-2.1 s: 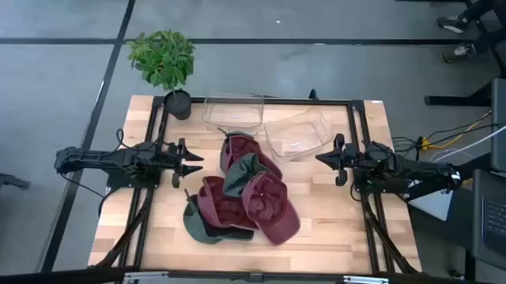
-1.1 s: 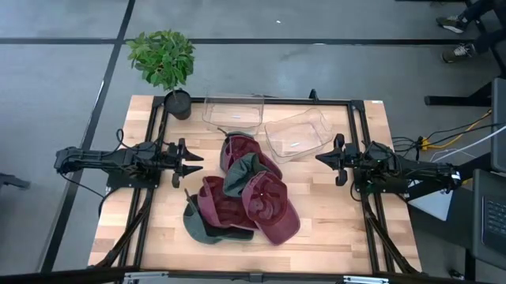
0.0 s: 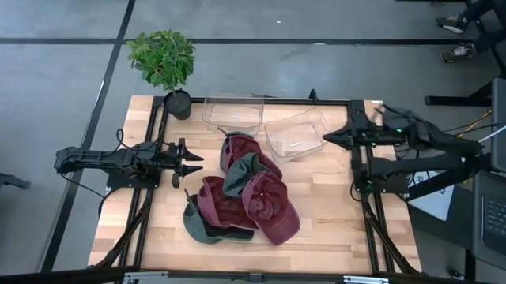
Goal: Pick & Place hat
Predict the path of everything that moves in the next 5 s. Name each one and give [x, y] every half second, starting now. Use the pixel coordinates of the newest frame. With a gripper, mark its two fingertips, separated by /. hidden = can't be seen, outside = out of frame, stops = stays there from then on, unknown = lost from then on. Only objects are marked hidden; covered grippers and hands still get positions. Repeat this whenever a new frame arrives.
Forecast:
maroon baseball cap: [270, 207] [270, 207] [270, 207] [270, 207] [270, 207] [270, 207] [270, 207] [273, 204] [281, 182] [289, 161] [294, 144]
robot's right gripper: [317, 139]/[317, 138] [280, 165]/[280, 165] [256, 180]/[256, 180] [262, 186]/[262, 185] [273, 184]/[272, 176] [270, 182]/[271, 168] [270, 181]/[270, 175] [273, 167]/[273, 166] [279, 146]/[279, 145] [294, 131]/[294, 131] [298, 117]/[298, 116]

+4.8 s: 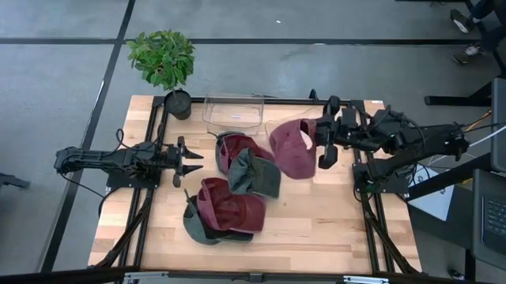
maroon baseball cap: [294, 148] [294, 140] [293, 132] [293, 129] [283, 134] [276, 135] [270, 135] [267, 138] [265, 142] [264, 143] [261, 146]
robot's left gripper: [204, 159]/[204, 167] [203, 151]/[203, 154] [201, 144]/[199, 146] [200, 132]/[198, 136] [227, 121]/[228, 131] [246, 125]/[248, 136] [252, 132]/[254, 146] [252, 128]/[255, 142] [253, 134]/[255, 145] [254, 138]/[254, 138] [246, 136]/[246, 136]
robot's right gripper: [295, 123]/[295, 123] [300, 110]/[300, 109] [301, 108]/[301, 108] [299, 104]/[300, 104] [289, 109]/[289, 108] [280, 113]/[280, 112] [276, 110]/[276, 109] [270, 117]/[270, 117] [270, 122]/[270, 122] [269, 124]/[269, 123] [281, 128]/[282, 124]

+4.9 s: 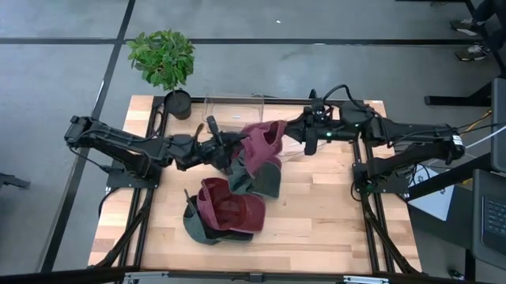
maroon baseball cap: [262, 145] [257, 148] [255, 148] [258, 136] [260, 126] [262, 117] [248, 134] [252, 126] [258, 122] [259, 125] [262, 123]
robot's left gripper: [248, 136]/[248, 137] [242, 135]/[242, 135] [247, 134]/[247, 134] [251, 123]/[251, 123] [249, 110]/[249, 110] [253, 115]/[253, 115] [255, 120]/[255, 120] [254, 117]/[254, 117] [258, 115]/[258, 115] [260, 115]/[260, 115] [253, 118]/[254, 121]
robot's right gripper: [277, 128]/[277, 126] [293, 126]/[295, 120] [293, 128]/[295, 122] [281, 129]/[283, 122] [262, 134]/[266, 125] [261, 123]/[267, 115] [260, 123]/[265, 113] [263, 124]/[269, 114] [257, 129]/[267, 112] [259, 125]/[263, 117] [268, 123]/[268, 122]

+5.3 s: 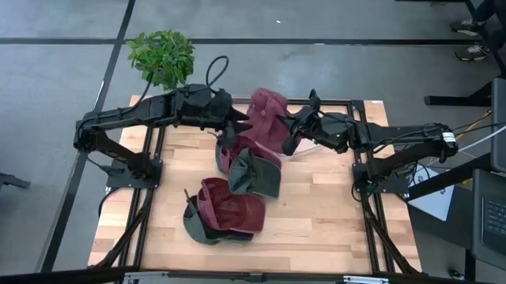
maroon baseball cap: [266, 121] [263, 124] [262, 124] [257, 127] [244, 135] [233, 155] [239, 154] [251, 142] [252, 156] [251, 179] [256, 181]
robot's left gripper: [249, 119]/[252, 127] [251, 113]/[256, 127] [258, 114]/[264, 128] [261, 122]/[263, 127] [249, 127]/[249, 127] [231, 150]/[231, 150] [246, 155]/[246, 155] [250, 124]/[250, 124] [248, 162]/[248, 162] [251, 172]/[251, 172] [252, 172]/[252, 172]
robot's right gripper: [276, 115]/[276, 115] [272, 119]/[272, 119] [271, 119]/[271, 119] [270, 118]/[271, 117] [271, 131]/[274, 124] [265, 143]/[267, 129] [267, 156]/[266, 142] [267, 158]/[266, 144] [263, 162]/[261, 147] [262, 173]/[258, 159] [263, 174]/[263, 174]

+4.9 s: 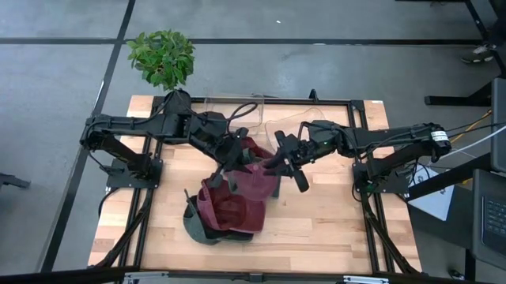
maroon baseball cap: [255, 181] [261, 183] [279, 181] [301, 154] [310, 132] [305, 122] [291, 128] [290, 132] stops
robot's left gripper: [252, 172]/[252, 172] [254, 164]/[254, 167] [254, 155]/[252, 166] [249, 153]/[247, 163] [236, 147]/[234, 157] [234, 148]/[232, 157] [234, 148]/[232, 158] [234, 148]/[232, 158] [234, 148]/[233, 158] [233, 147]/[233, 155] [233, 147]/[234, 154]
robot's right gripper: [263, 175]/[262, 171] [265, 179]/[265, 178] [278, 164]/[278, 164] [300, 136]/[300, 136] [316, 112]/[316, 112] [305, 106]/[305, 106] [294, 118]/[295, 119] [289, 126]/[295, 125] [302, 125]/[304, 115] [304, 120]/[302, 109] [298, 124]/[294, 115]

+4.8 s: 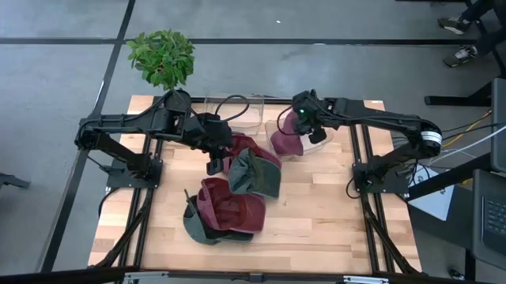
maroon baseball cap: [290, 133] [290, 133] [289, 134] [296, 131] [307, 128] [314, 125] [303, 132] [301, 135] stops
robot's right gripper: [302, 123]/[298, 113] [293, 122]/[289, 114] [291, 125]/[289, 121] [299, 119]/[299, 118] [314, 112]/[315, 110] [315, 111]/[316, 110] [306, 119]/[308, 117] [305, 127]/[307, 124] [317, 134]/[318, 132] [313, 134]/[315, 124] [311, 139]/[312, 133]

